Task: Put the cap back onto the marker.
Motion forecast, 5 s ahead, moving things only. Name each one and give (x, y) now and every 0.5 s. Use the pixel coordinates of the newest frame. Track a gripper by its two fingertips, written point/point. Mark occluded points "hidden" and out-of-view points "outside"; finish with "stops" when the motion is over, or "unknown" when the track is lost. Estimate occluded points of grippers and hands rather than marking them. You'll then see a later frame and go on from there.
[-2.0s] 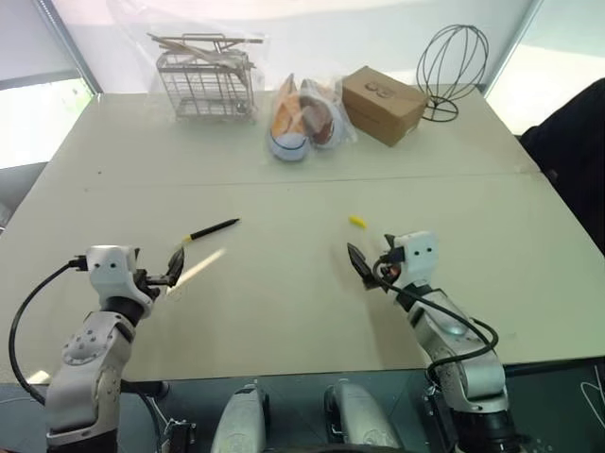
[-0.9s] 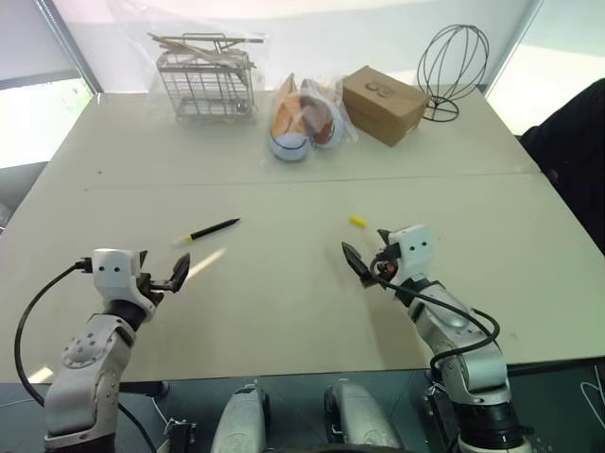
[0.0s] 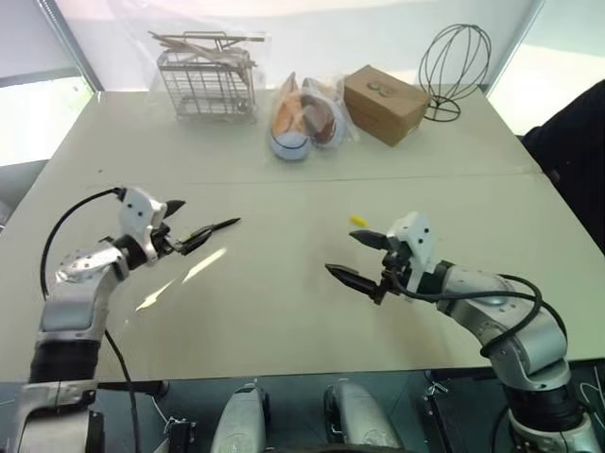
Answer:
black marker with yellow end: (211, 229) (211, 229) (211, 229) (222, 240) (242, 255) (242, 254) (240, 257) (239, 257) (250, 260) (260, 263) (265, 263)
yellow marker cap: (358, 222) (358, 222) (358, 222) (358, 222) (358, 222) (358, 222) (358, 222) (351, 223) (336, 238) (321, 254) (316, 263)
left gripper: (186, 202)/(214, 230) (206, 220)/(228, 243) (204, 229)/(220, 244) (219, 241)/(223, 245) (238, 254)/(241, 260) (237, 253)/(239, 260) (236, 255)/(239, 261) (234, 256)/(237, 263) (245, 258)/(247, 266) (256, 260)/(257, 268) (260, 261)/(261, 268)
right gripper: (324, 264)/(348, 233) (325, 265)/(350, 235) (326, 263)/(353, 233) (328, 257)/(356, 227) (335, 234)/(366, 208) (341, 228)/(372, 210) (342, 233)/(370, 215) (346, 226)/(354, 220) (332, 242)/(337, 235) (318, 259)/(320, 250) (313, 267)/(314, 258)

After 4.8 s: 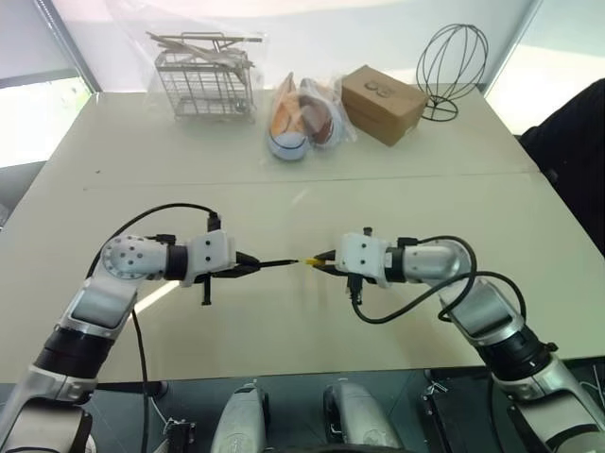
black marker with yellow end: (265, 264) (266, 262) (268, 264) (268, 264) (272, 261) (273, 260) (282, 259) (285, 255) (286, 250) (283, 245) (283, 243)
yellow marker cap: (316, 261) (317, 264) (313, 260) (316, 259) (317, 259) (315, 257) (315, 258) (315, 255) (315, 251) (312, 245) (311, 243)
left gripper: (260, 261)/(261, 269) (261, 260)/(262, 267) (263, 260)/(264, 269) (263, 260)/(264, 269) (266, 258)/(267, 266) (267, 258)/(268, 265) (274, 255)/(274, 263) (276, 251)/(276, 258) (277, 245)/(277, 253) (275, 241)/(275, 248) (275, 240)/(275, 247)
right gripper: (313, 266)/(314, 257) (314, 269)/(315, 260) (311, 265)/(313, 256) (313, 264)/(314, 254) (314, 263)/(315, 254) (312, 262)/(313, 252) (312, 263)/(313, 253) (312, 260)/(313, 250) (312, 255)/(313, 246) (309, 249)/(310, 240) (309, 248)/(309, 239)

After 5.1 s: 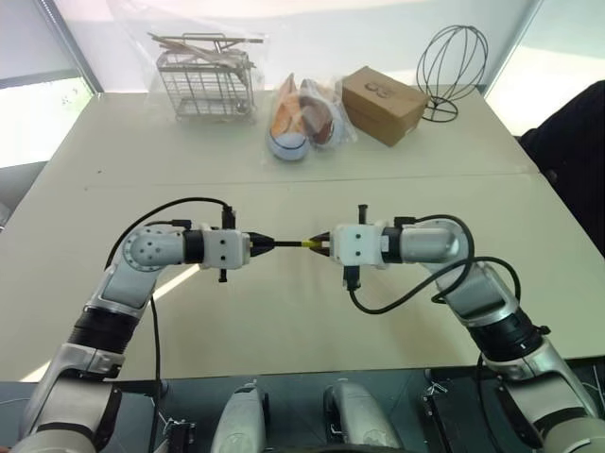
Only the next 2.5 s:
black marker with yellow end: (283, 243) (285, 247) (287, 250) (255, 242) (205, 218) (202, 225)
yellow marker cap: (311, 243) (313, 247) (316, 251) (281, 234) (216, 199) (218, 206)
left gripper: (275, 240)/(275, 247) (277, 243)/(277, 250) (279, 246)/(279, 254) (246, 241)/(248, 248) (199, 224)/(205, 228) (174, 217)/(209, 224)
right gripper: (309, 248)/(309, 239) (308, 257)/(308, 232) (307, 266)/(306, 225) (329, 263)/(333, 218) (338, 260)/(348, 218) (336, 261)/(347, 219)

